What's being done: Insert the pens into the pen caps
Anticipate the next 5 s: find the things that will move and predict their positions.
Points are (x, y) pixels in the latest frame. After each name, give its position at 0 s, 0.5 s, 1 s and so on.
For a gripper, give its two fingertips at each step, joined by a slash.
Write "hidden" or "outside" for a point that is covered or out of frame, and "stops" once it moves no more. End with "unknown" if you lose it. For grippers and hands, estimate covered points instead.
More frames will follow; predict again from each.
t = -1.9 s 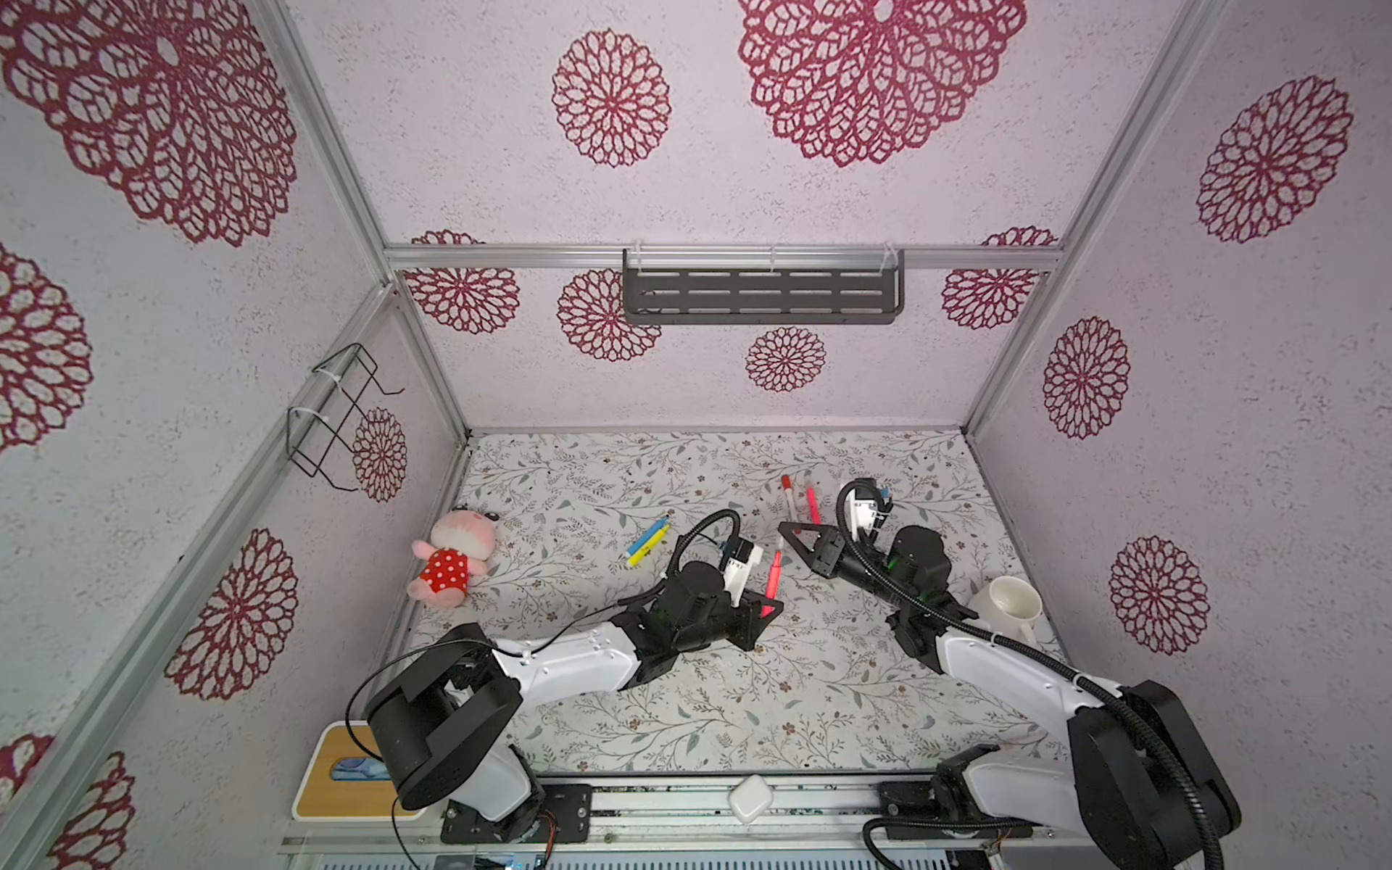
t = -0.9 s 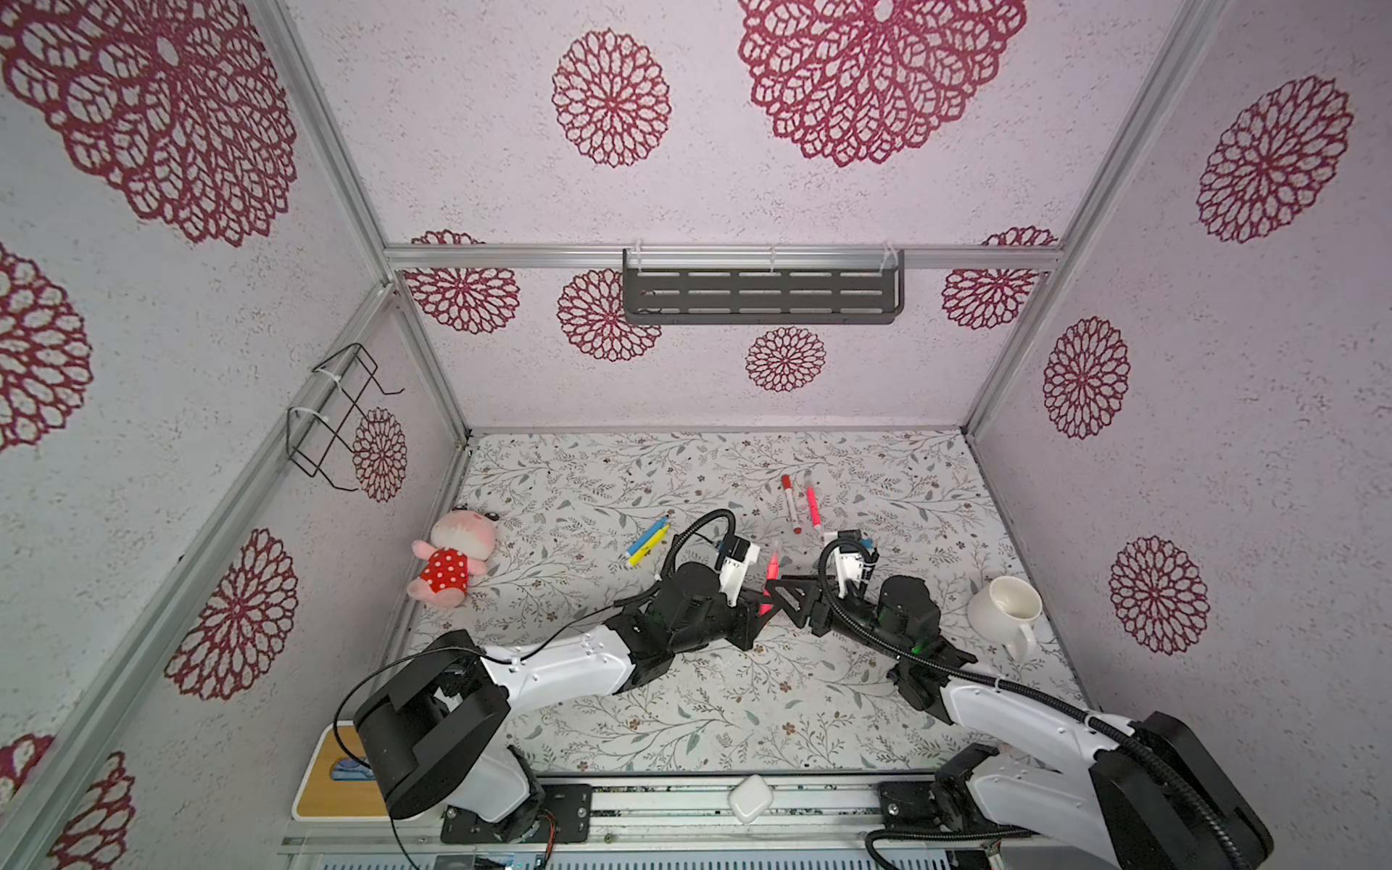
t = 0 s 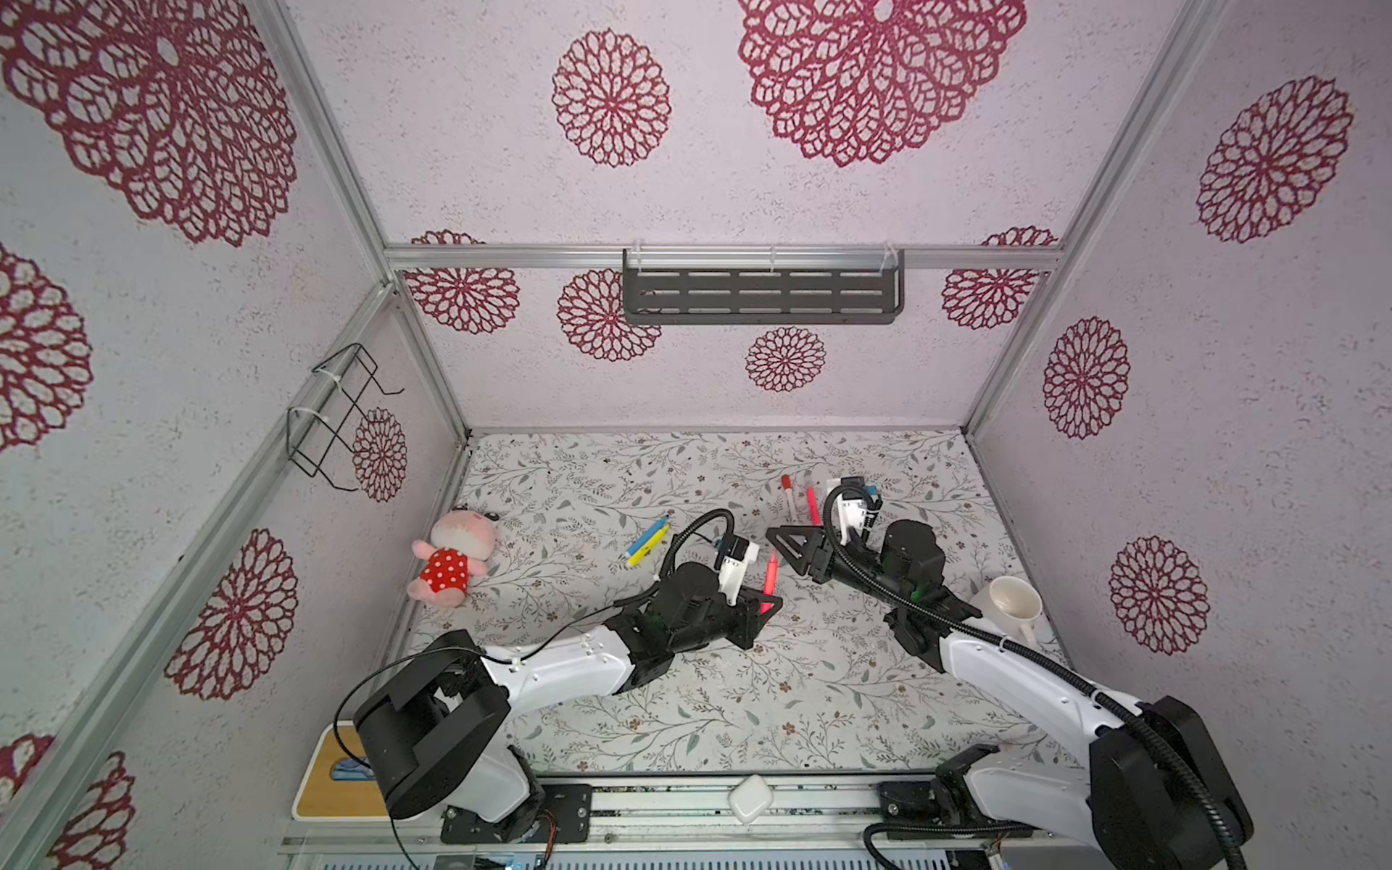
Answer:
pink highlighter pen: (770, 583) (767, 587) (758, 602) (742, 615) (731, 593) (725, 576) (741, 564) (749, 560) (755, 568) stops
clear pen cap: (774, 552) (772, 557) (764, 572) (748, 587) (735, 565) (728, 548) (743, 536) (752, 532) (758, 539) (764, 547) hidden
robot's left gripper: (774, 600)/(781, 604) (774, 601)/(781, 604) (756, 629)/(762, 632) (740, 635)/(745, 638) (729, 640)/(734, 642) (736, 594)/(742, 596) (751, 575)/(757, 578) (757, 582)/(763, 585) (758, 587)/(765, 590) (765, 588)/(772, 591) (752, 588)/(771, 598)
robot's right gripper: (767, 532)/(778, 530) (760, 533)/(766, 531) (751, 569)/(756, 568) (738, 577)/(742, 577) (727, 580)/(731, 579) (745, 561)/(764, 554) (754, 594)/(773, 586) (750, 566)/(769, 558) (735, 563)/(741, 560) (747, 564)/(753, 562) (770, 549)/(776, 547)

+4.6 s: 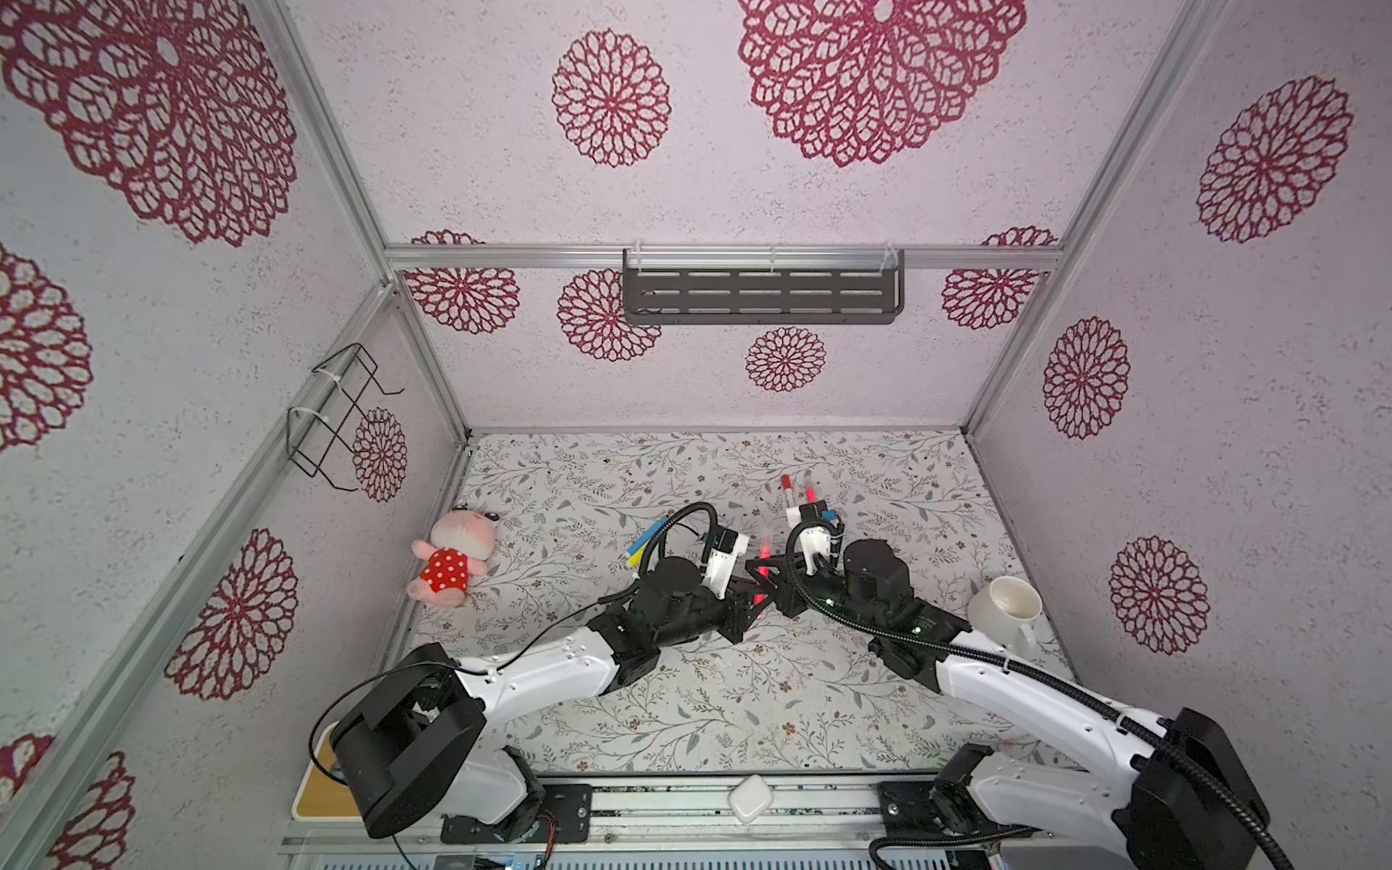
pink highlighter pen: (761, 576) (765, 567) (768, 557) (777, 524) (783, 511) (786, 509) (787, 511) (793, 510) stops
robot's left gripper: (766, 588)/(773, 591) (747, 587)/(767, 596) (720, 592)/(743, 599) (710, 589)/(733, 596) (707, 591)/(730, 598) stops
robot's right gripper: (749, 563)/(755, 561) (775, 535)/(782, 533) (757, 538)/(765, 537) (752, 494)/(760, 493) (780, 506)/(799, 503) (773, 487)/(786, 485) (765, 505)/(778, 503) (774, 515)/(786, 513) (781, 508)/(793, 508) stops

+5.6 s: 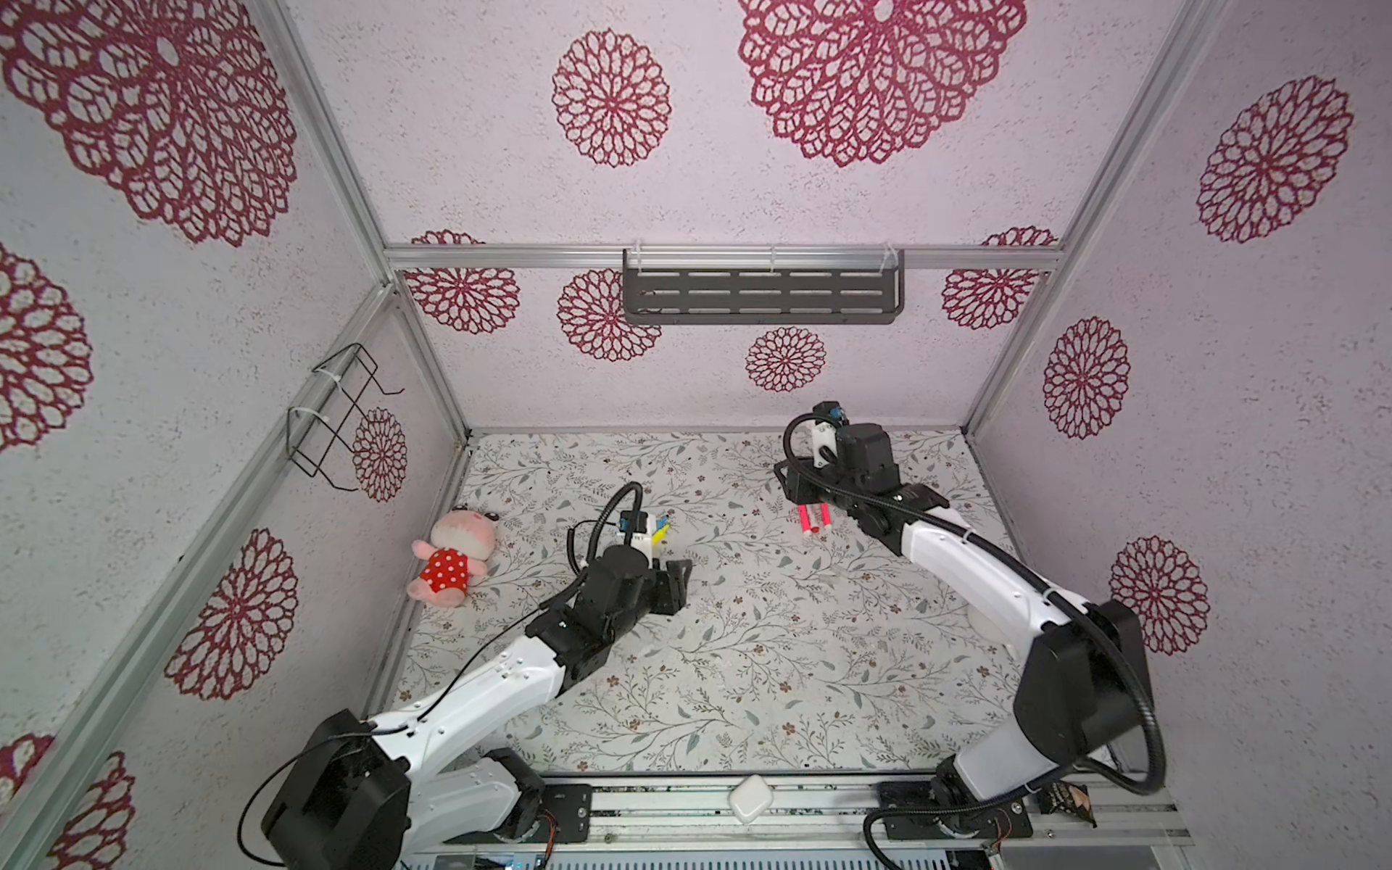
yellow highlighter pen: (646, 548) hidden (646, 548) (647, 548) (650, 548) hidden (683, 570) (719, 578) (744, 589) (750, 587) (757, 579)
robot's left gripper: (659, 564)/(690, 565) (638, 544)/(665, 540) (638, 538)/(662, 535) (638, 545)/(662, 543) (646, 553)/(668, 552) (675, 561)/(682, 562) (675, 570)/(682, 572) (714, 588)/(721, 590) (740, 599)/(746, 602) (744, 600)/(750, 603) (739, 589)/(760, 598)
robot's right gripper: (777, 469)/(800, 467) (799, 562)/(823, 559) (809, 587)/(833, 585) (810, 583)/(834, 582) (815, 578)/(839, 577) (816, 578)/(840, 578) (817, 579)/(842, 578) (788, 594)/(814, 596) (759, 575)/(771, 579) (749, 571)/(750, 572) (754, 567)/(757, 568)

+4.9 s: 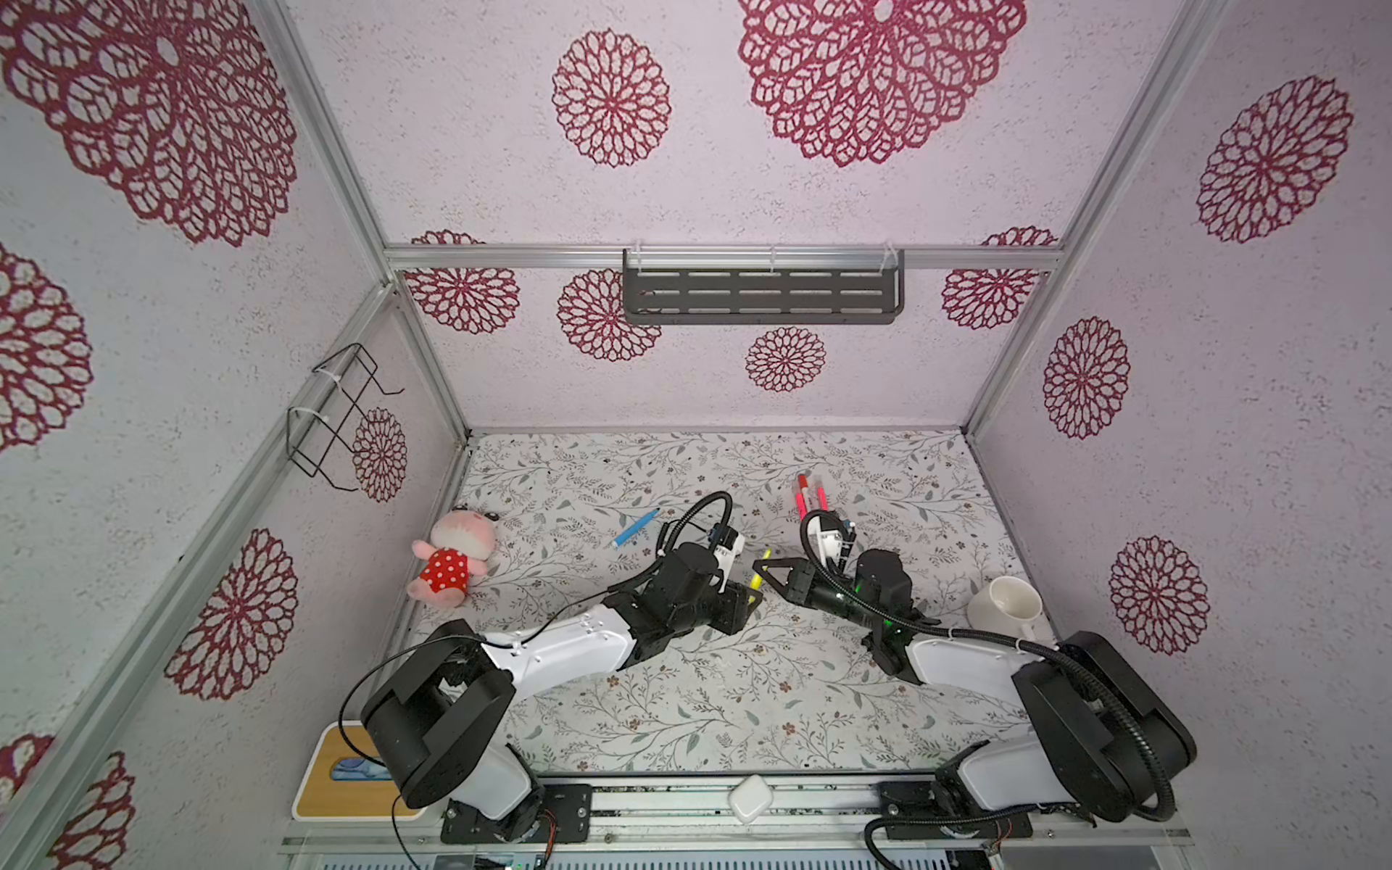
yellow highlighter pen: (757, 579) (742, 578) (724, 576) (720, 575) (715, 575) (713, 572) (709, 572) stops
robot's left gripper: (738, 589)/(760, 597) (748, 596)/(755, 599) (721, 588)/(729, 591) (714, 589)/(722, 591) (713, 588)/(720, 590) (708, 586)/(716, 588) (706, 584)/(714, 586) (702, 589)/(709, 591) stops
robot's right gripper: (755, 566)/(757, 566) (751, 570)/(754, 571) (787, 558)/(814, 563) (824, 582)/(857, 589) (815, 580)/(845, 587) (804, 568)/(830, 573) (763, 601)/(788, 602) (764, 588)/(790, 588) (751, 584)/(777, 584) (739, 595)/(763, 593) (741, 612)/(766, 609)

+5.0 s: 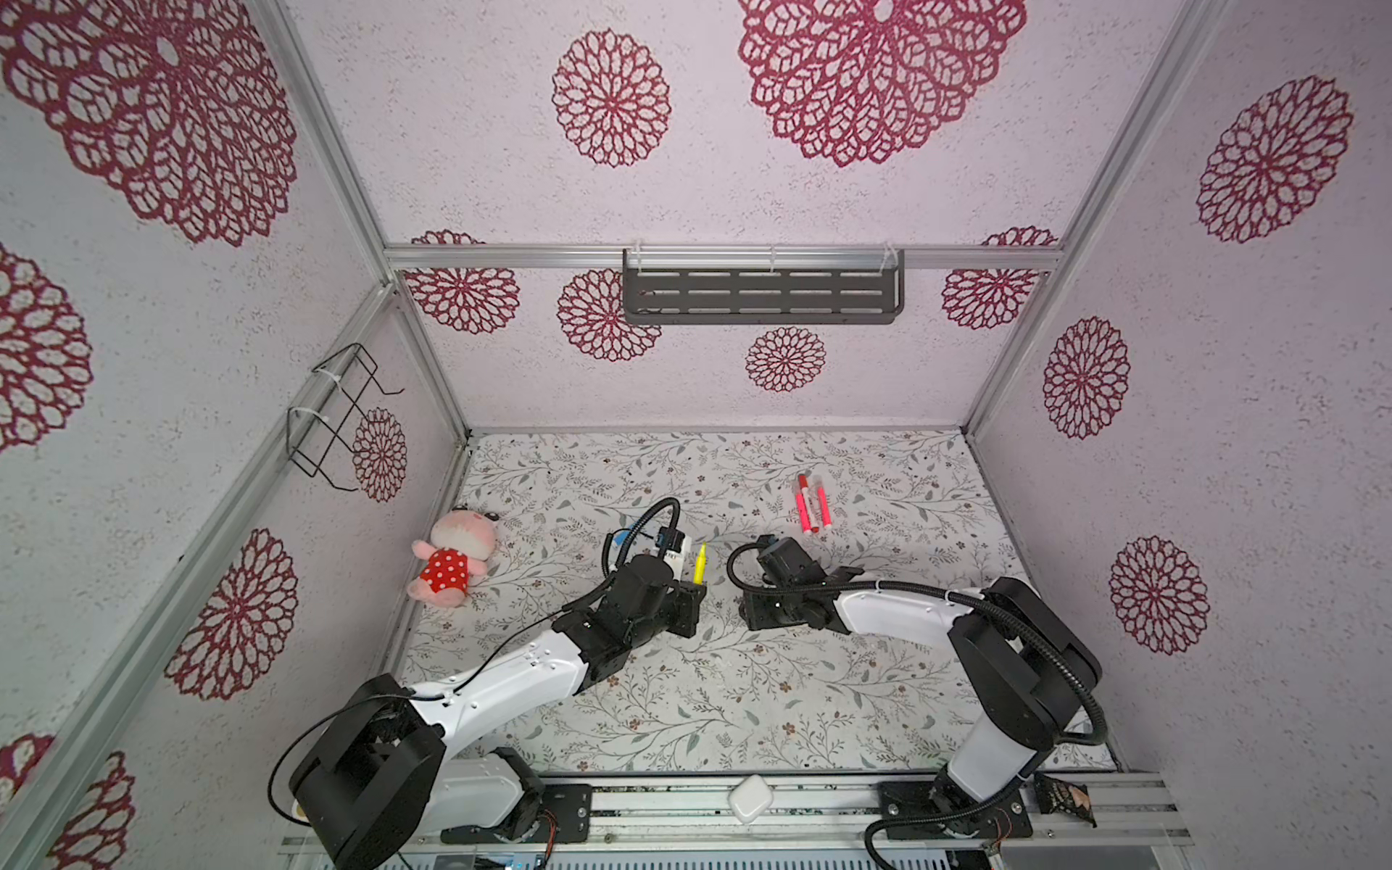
yellow highlighter pen: (698, 574) (697, 574) (696, 574) (697, 574) (698, 572) (739, 589) (763, 585) stops
clear pen cap: hidden hidden hidden hidden hidden (798, 542) (781, 535) (779, 537) (778, 535) (775, 535) (770, 546)
robot's left gripper: (694, 588)/(702, 590) (694, 588)/(701, 590) (693, 588)/(701, 590) (692, 588)/(700, 590) (695, 586)/(703, 588) (740, 603)/(747, 605) (764, 601)/(771, 604) stops
robot's right gripper: (741, 612)/(766, 609) (753, 590)/(775, 589) (762, 604)/(781, 602) (764, 606)/(775, 605) (765, 585)/(772, 585) (799, 538)/(803, 539) (783, 530)/(785, 531) (780, 533)/(783, 534) (778, 533)/(780, 534) (776, 529)/(778, 529) (768, 540)/(770, 540)

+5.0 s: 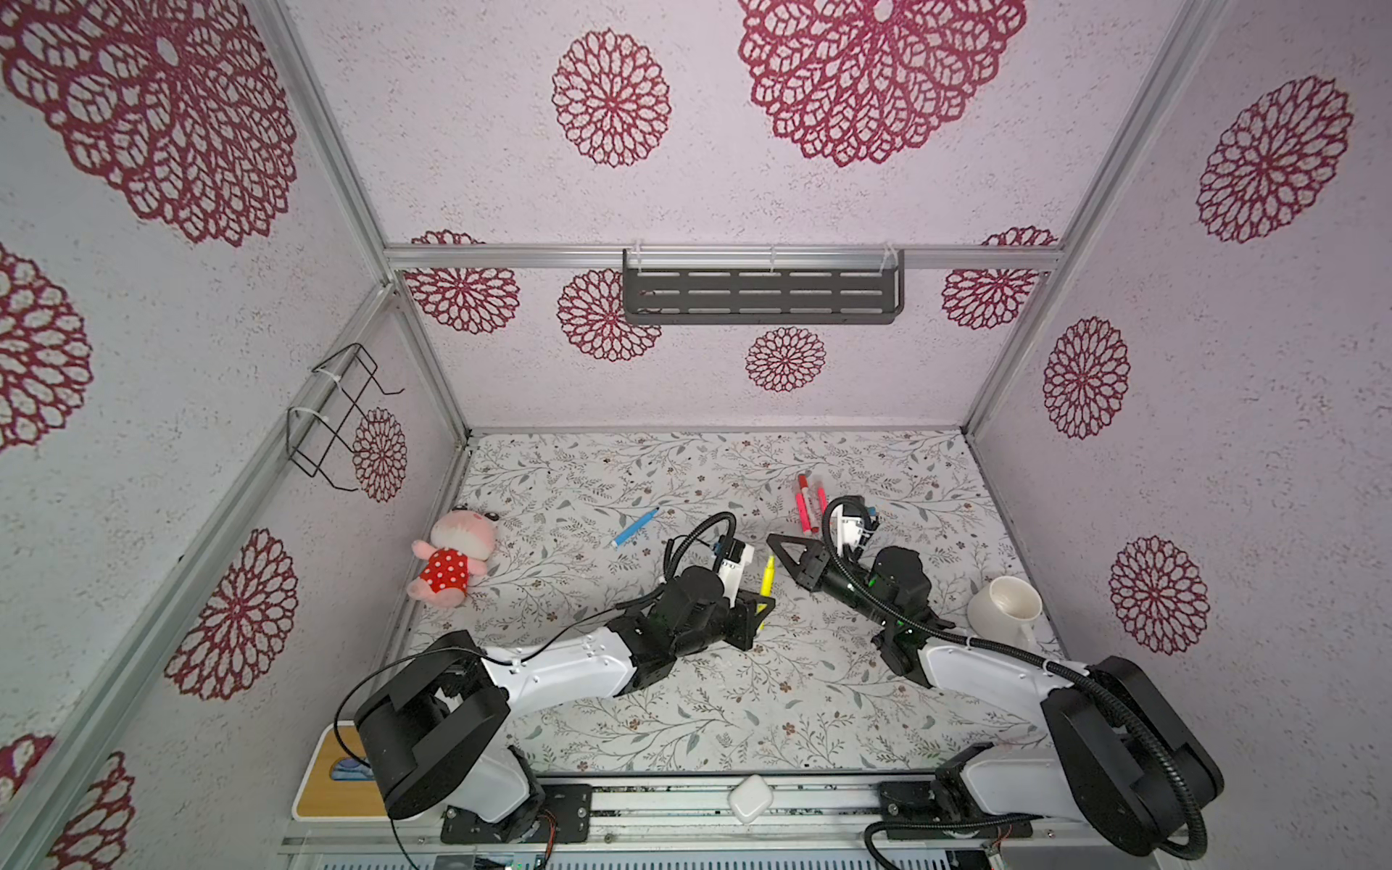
yellow highlighter pen: (766, 587) (766, 586) (766, 586) (766, 586) (767, 588) (767, 590) (768, 592) (768, 592) (752, 611) (736, 630) (726, 642)
clear pen cap: (770, 546) (770, 548) (770, 551) (770, 553) (771, 555) (772, 558) (773, 559) (774, 559) (760, 577) (746, 594) (737, 605)
robot's left gripper: (765, 600)/(772, 603) (764, 603)/(771, 606) (764, 596)/(771, 599) (767, 598)/(774, 601) (766, 598)/(773, 601) (768, 595)/(775, 599) (769, 597)/(776, 601) (770, 597)/(776, 600) (760, 614)/(766, 617) (734, 640)/(739, 643) (720, 596)/(725, 598)
robot's right gripper: (768, 540)/(770, 540) (767, 555)/(772, 555) (765, 576)/(778, 573) (775, 544)/(789, 541) (771, 557)/(783, 555) (776, 558)/(787, 554) (762, 531)/(772, 528) (759, 531)/(765, 530) (754, 557)/(758, 556) (735, 589)/(739, 589) (726, 597)/(740, 593)

